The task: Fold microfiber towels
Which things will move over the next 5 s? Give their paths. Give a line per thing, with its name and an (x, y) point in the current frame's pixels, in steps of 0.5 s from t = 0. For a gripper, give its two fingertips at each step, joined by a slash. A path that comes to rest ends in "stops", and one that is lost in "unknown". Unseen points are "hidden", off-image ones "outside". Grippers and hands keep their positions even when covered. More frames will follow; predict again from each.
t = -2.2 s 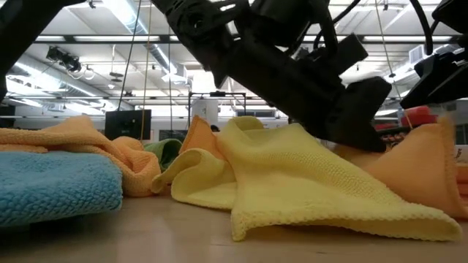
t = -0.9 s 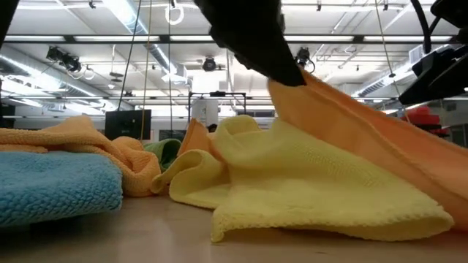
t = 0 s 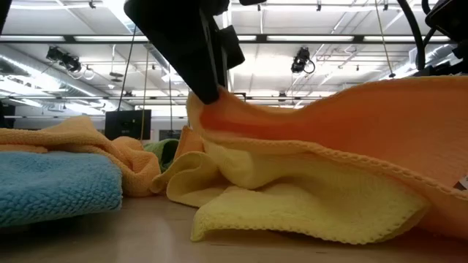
orange microfiber towel: (369, 139) (366, 146) (366, 150) (365, 154) (365, 158) (364, 162) (371, 159) (403, 181) (409, 186) stops
yellow microfiber towel: (288, 188) (288, 190) (289, 190) (281, 188) (273, 186) (265, 184) (268, 188) (266, 185) (278, 189) stops
robot's left gripper: (224, 110)/(214, 100) (238, 34)/outside (245, 30)/(233, 2) outside (301, 126)/(306, 126) (247, 174)/(247, 180) (253, 147)/(253, 151) (242, 169)/(241, 177) (279, 131)/(281, 133) (353, 123)/(367, 129) (375, 132)/(393, 137)
robot's right gripper: (434, 112)/(395, 121) (388, 97)/(358, 109) (433, 202)/(389, 191) (405, 157)/(387, 150) (403, 85)/(376, 100) (410, 187)/(383, 181) (435, 201)/(399, 192) outside outside/(444, 119) outside/(430, 107) (428, 87)/(404, 96)

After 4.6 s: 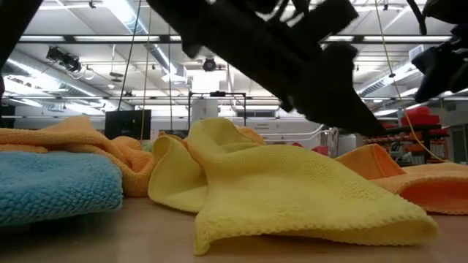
orange microfiber towel: (409, 186) (410, 186) (411, 186) (409, 182) (402, 175) (402, 178) (404, 182) (409, 184) stops
robot's left gripper: (364, 126)/(380, 132) (379, 134)/(395, 138) (377, 157)/(388, 165) (380, 154)/(380, 155) (366, 130)/(367, 130) (371, 143)/(372, 143) (357, 157)/(359, 157) (352, 162)/(353, 163) (347, 167)/(347, 167) stops
robot's right gripper: (451, 91)/(417, 100) (427, 85)/(403, 94) (423, 82)/(401, 92) (423, 81)/(400, 91) (423, 80)/(400, 90) (424, 72)/(400, 86) outside/(456, 146) outside outside outside outside

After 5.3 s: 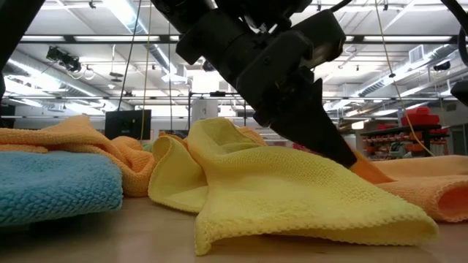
orange microfiber towel: (412, 186) (405, 170) (409, 156) (413, 170) (416, 181) (420, 188) (423, 184) (423, 187) (424, 192) stops
robot's left gripper: (353, 162)/(354, 162) (370, 121)/(371, 120) (411, 92)/(413, 90) (440, 120)/(444, 118) (459, 162)/(466, 161) (453, 155)/outside (423, 112)/(459, 92) (391, 183)/(417, 184) (382, 192)/(409, 196) stops
robot's right gripper: outside outside outside outside outside outside outside outside/(456, 112) outside/(410, 181) outside/(431, 176) outside

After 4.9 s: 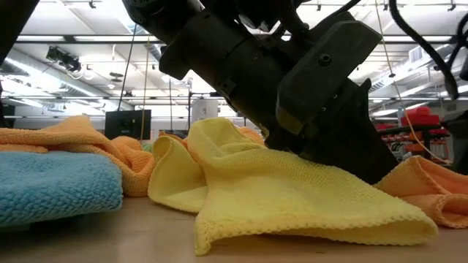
orange microfiber towel: (426, 192) (424, 191) (423, 190) (423, 190) (425, 188) (423, 186) (424, 186) (424, 186) (424, 186) (431, 176) (437, 176)
robot's left gripper: (380, 194)/(410, 198) (380, 195)/(409, 199) (379, 188)/(405, 191) (377, 146)/(393, 144) (373, 125)/(387, 120) (373, 125)/(390, 118) (375, 124)/(391, 118) (375, 124)/(391, 118) (376, 124)/(392, 118) (381, 119)/(398, 111) (398, 101)/(420, 89)
robot's right gripper: outside/(465, 198) outside outside outside outside outside/(429, 151) outside outside/(433, 101) outside/(459, 181) outside outside

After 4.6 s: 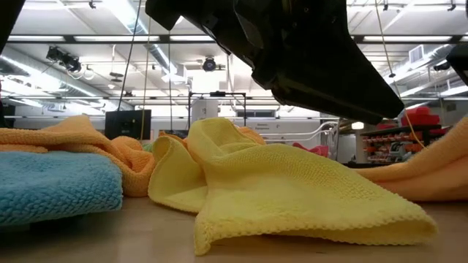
orange microfiber towel: (433, 174) (439, 176) (444, 178) (446, 181) (442, 184) (439, 187) (435, 186) (432, 186) (431, 185) (430, 184) (438, 187)
robot's left gripper: (381, 118)/(399, 111) (401, 97)/(424, 83) (439, 100)/outside outside (455, 198)/outside (387, 193)/(415, 200) (405, 160)/(429, 165) (414, 142)/(437, 146) (406, 146)/(426, 151) (404, 135)/(420, 140) (411, 123)/(427, 126)

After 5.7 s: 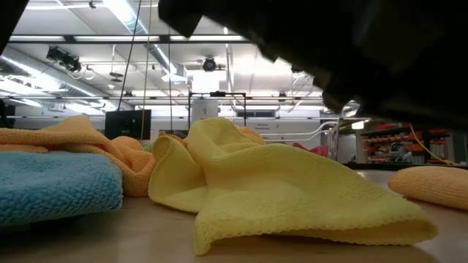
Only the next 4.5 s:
orange microfiber towel: (440, 187) (440, 189) (442, 180) (442, 180) (442, 179) (436, 175) (432, 172) stops
robot's left gripper: outside (447, 175)/outside (442, 141)/(457, 145) (454, 136)/outside (454, 138)/(467, 140) (454, 138)/(467, 141) (458, 136)/outside (457, 136)/outside (464, 134)/outside outside
robot's right gripper: outside outside outside outside outside/(444, 109) (467, 146)/(455, 145) (428, 126)/(427, 126) (444, 176)/(437, 175) (456, 139)/(432, 140) outside

